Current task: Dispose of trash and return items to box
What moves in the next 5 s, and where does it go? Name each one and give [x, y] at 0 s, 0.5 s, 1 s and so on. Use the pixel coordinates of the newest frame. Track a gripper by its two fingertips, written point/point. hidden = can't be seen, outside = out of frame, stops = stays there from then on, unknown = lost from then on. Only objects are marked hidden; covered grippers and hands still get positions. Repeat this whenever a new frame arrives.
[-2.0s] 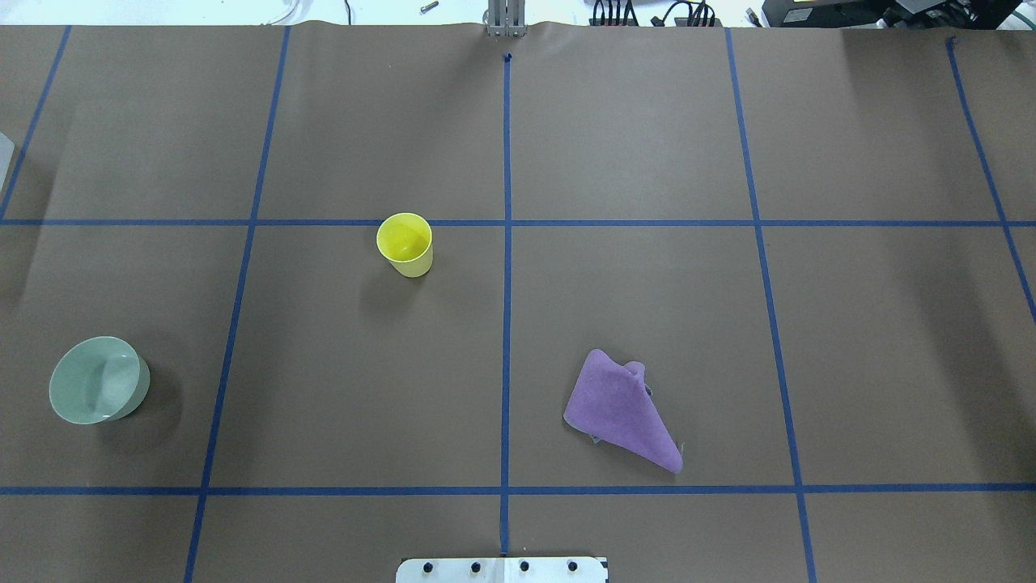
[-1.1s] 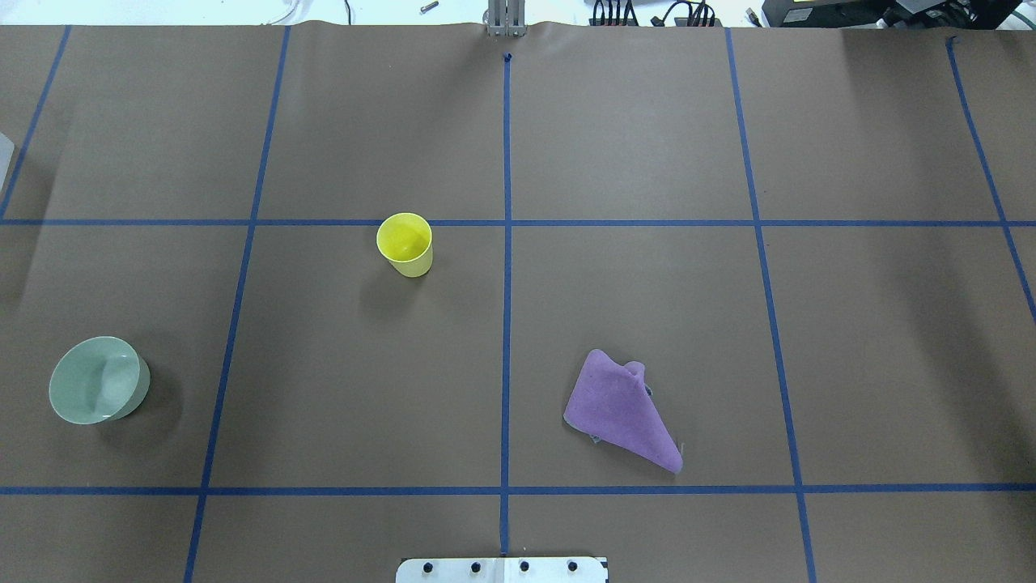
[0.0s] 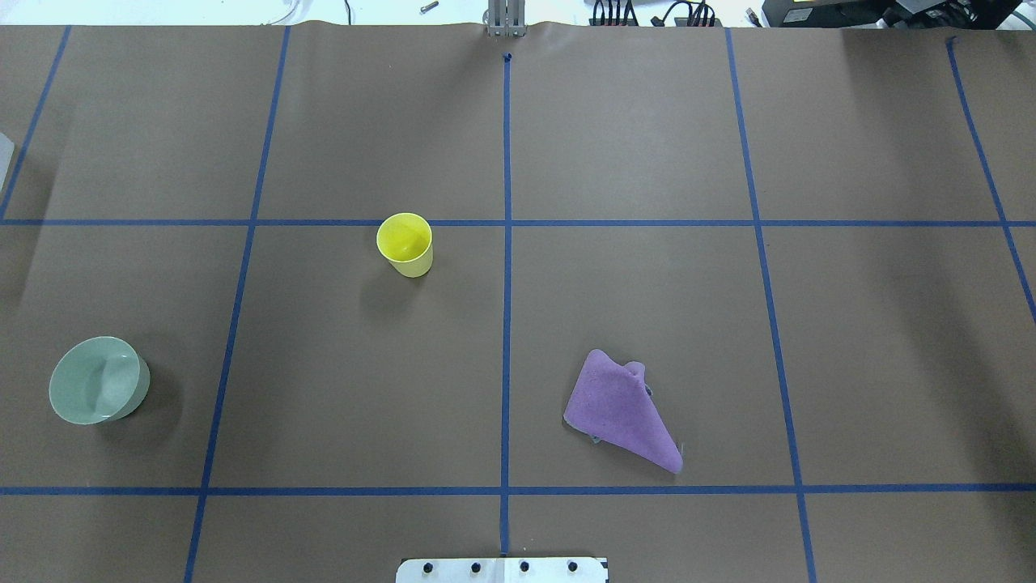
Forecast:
pale green bowl: [99, 381] [99, 381] [99, 381] [100, 375] [101, 370] [100, 364] [80, 324] [24, 217] hidden hidden hidden
robot's left gripper: outside outside outside/[28, 319] [31, 344]/[80, 356] [58, 356]/[79, 362] [73, 360]/[74, 360] [48, 314]/[49, 314] outside outside outside outside
robot's right gripper: outside [1017, 233]/outside [971, 245]/outside [969, 246]/outside [968, 245]/outside [965, 243]/outside [963, 242]/outside stops

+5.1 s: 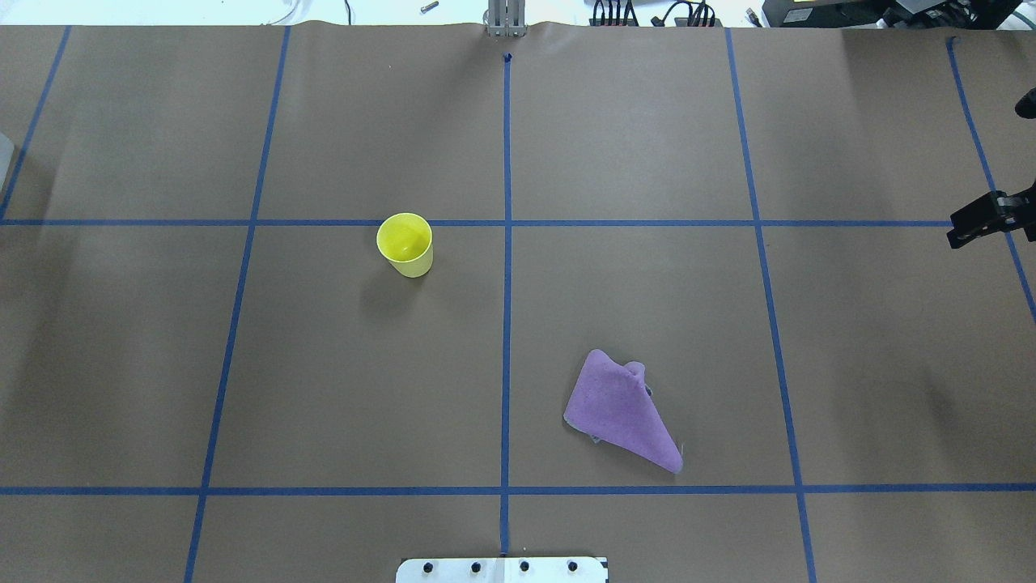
yellow cup: [405, 245] [405, 245] [405, 245] [405, 245] [405, 245] [405, 245] [405, 245] [405, 244] [407, 242] [360, 183] [185, 123]
robot's left gripper: outside outside outside outside/[7, 89] [161, 181]/[220, 176] [296, 259]/[356, 255] [342, 258]/[400, 250] [355, 255]/[404, 246] [382, 251]/[387, 250] [343, 194]/[344, 193] [147, 124]/[149, 123]
robot's right gripper: [958, 241]/[1030, 235] [957, 240]/[1029, 234] [955, 238]/[1027, 231] [947, 235]/[1018, 228] [935, 233]/[1007, 228] [881, 229]/[951, 228] [862, 233]/[931, 233] stops

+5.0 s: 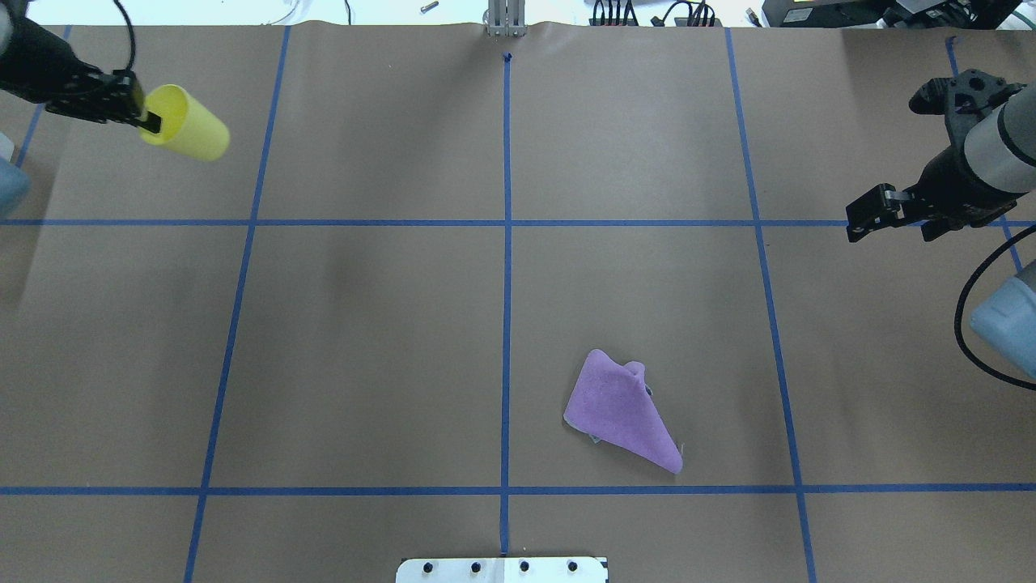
purple cloth: [622, 411] [622, 411] [622, 411] [622, 411] [622, 411] [622, 411] [622, 411] [622, 411] [622, 411] [624, 408] [639, 390]
robot's left gripper: [161, 126]/[162, 126] outside outside outside outside outside outside outside outside stops
robot's right gripper: [857, 234]/[926, 233] [856, 234]/[926, 233] [855, 234]/[925, 233] [854, 236]/[923, 234] [852, 236]/[921, 234] [845, 238]/[914, 237] [795, 271]/[864, 273] [704, 327]/[772, 332] [657, 347]/[721, 353] [632, 355]/[686, 361] [648, 363]/[661, 364]

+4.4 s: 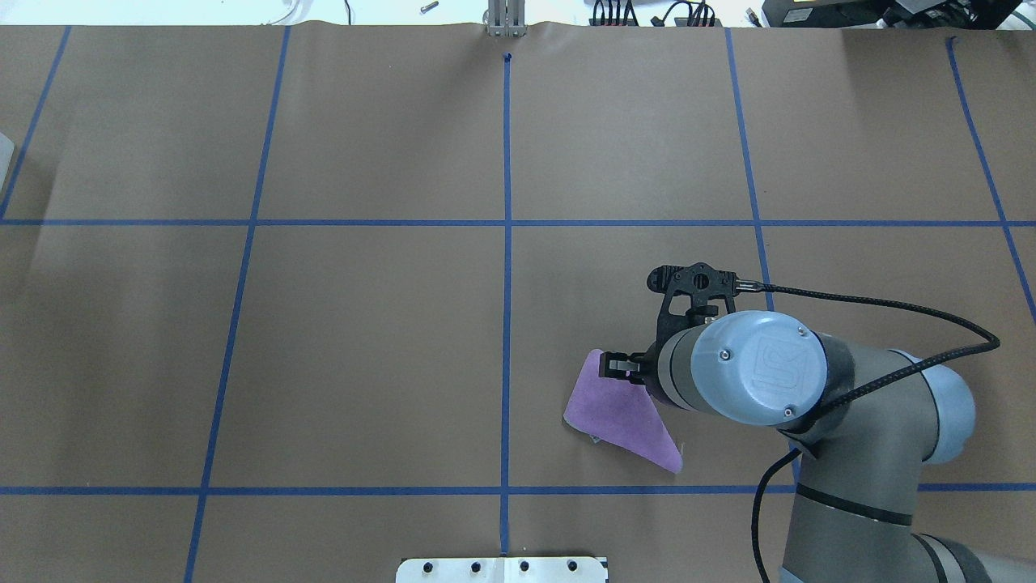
purple cloth: [622, 411] [636, 394] [650, 376] [676, 350] [762, 283] [900, 227] [1026, 188] hidden hidden hidden hidden
robot's right gripper: [633, 353]/[689, 359] [643, 362]/[667, 364] [652, 359]/[655, 359] [690, 309]/[693, 309] [768, 242]/[772, 243] [931, 177]/[935, 176] outside outside outside outside outside

